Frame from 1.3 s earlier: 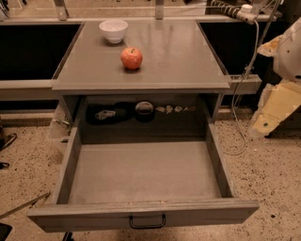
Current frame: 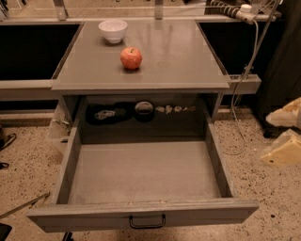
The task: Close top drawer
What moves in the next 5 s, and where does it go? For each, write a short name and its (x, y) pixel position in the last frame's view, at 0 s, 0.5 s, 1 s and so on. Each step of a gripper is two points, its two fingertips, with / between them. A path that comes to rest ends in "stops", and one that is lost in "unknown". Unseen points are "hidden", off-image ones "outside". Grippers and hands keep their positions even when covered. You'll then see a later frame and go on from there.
grey drawer with black handle: (144, 165) (144, 165) (144, 165) (144, 165) (144, 165) (144, 165) (144, 165) (144, 165) (144, 158) (144, 155) (144, 145)
gripper with yellow fingers: (267, 119)/(261, 158) (263, 131)/(261, 145) (259, 148)/(258, 154) (249, 176)/(249, 182) (225, 210)/(225, 217) (195, 220)/(197, 227) (185, 225)/(187, 233) (181, 222)/(183, 230) (171, 212)/(171, 217) (167, 206)/(168, 212) (157, 189)/(157, 194)

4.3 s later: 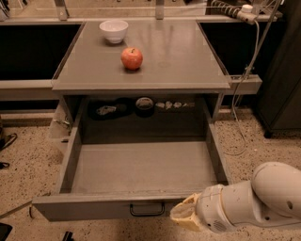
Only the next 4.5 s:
grey drawer with black handle: (144, 158) (144, 148) (144, 144) (144, 143) (144, 139) (144, 133) (144, 128) (144, 124) (143, 120) (143, 117)
gripper with yellow fingers: (171, 212)/(171, 217) (160, 194)/(161, 200) (158, 186)/(158, 191) (159, 181)/(159, 186) (161, 173)/(161, 178) (163, 163)/(163, 167) (163, 153)/(163, 157) (162, 144)/(162, 148) (161, 135)/(161, 139) (160, 131)/(160, 135)

